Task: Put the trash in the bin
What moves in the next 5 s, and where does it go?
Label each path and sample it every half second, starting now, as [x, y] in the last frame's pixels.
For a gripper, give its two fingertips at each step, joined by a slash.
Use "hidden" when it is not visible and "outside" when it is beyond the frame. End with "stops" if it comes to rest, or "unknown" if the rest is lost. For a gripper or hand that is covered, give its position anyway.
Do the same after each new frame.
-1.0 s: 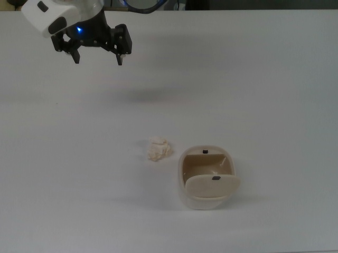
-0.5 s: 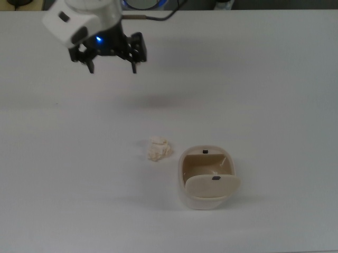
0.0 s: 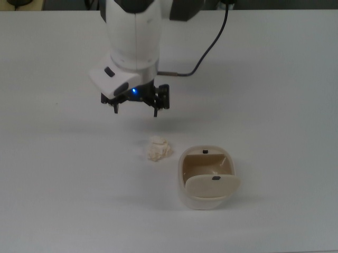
crumpled white paper: [159, 149] [159, 149] [159, 149] [159, 150] [155, 153] [146, 151] [156, 149] [194, 159] [201, 169] [204, 173] [205, 173]
gripper: [119, 111]/[154, 114] [129, 131]/[162, 136] [147, 141]/[178, 145] [145, 149]/[174, 152] [151, 152]/[165, 154] [137, 149]/[145, 151] [155, 150]/[164, 152] [200, 162]/[208, 163] [184, 160]/[212, 166] [160, 130]/[195, 139] [126, 81]/[163, 88]

